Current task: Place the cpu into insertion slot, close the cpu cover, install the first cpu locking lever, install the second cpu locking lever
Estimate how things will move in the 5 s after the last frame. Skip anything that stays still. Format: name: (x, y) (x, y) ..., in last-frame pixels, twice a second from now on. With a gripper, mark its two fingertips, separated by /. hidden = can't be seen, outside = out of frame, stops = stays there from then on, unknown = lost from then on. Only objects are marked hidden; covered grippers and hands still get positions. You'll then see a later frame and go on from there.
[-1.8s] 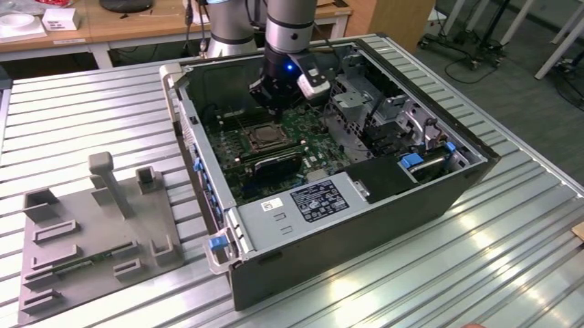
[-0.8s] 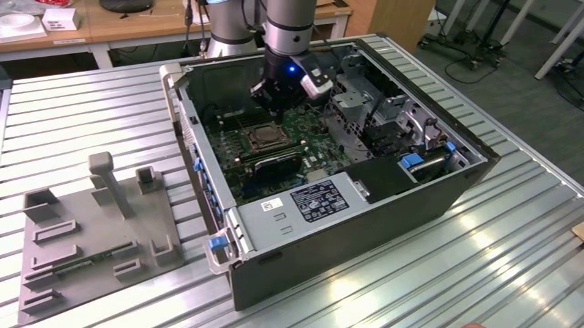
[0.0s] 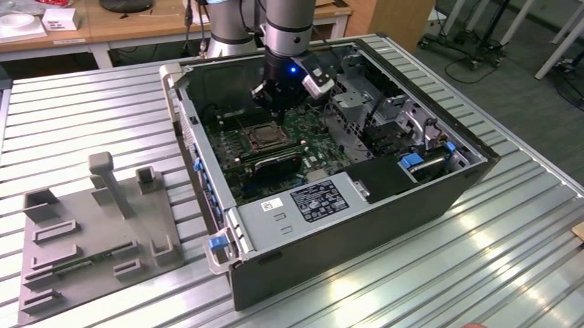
metal cpu locking lever: (281, 127) (281, 127) (281, 127) (281, 127) (279, 129) (277, 131) (275, 133) (273, 135) stops
gripper: (280, 125)/(280, 125) (280, 125)/(280, 125) (281, 125)/(281, 125) (280, 125)/(279, 125) (276, 126)/(276, 127) (270, 128)/(270, 128) (267, 129)/(267, 129) (261, 132)/(260, 132) stops

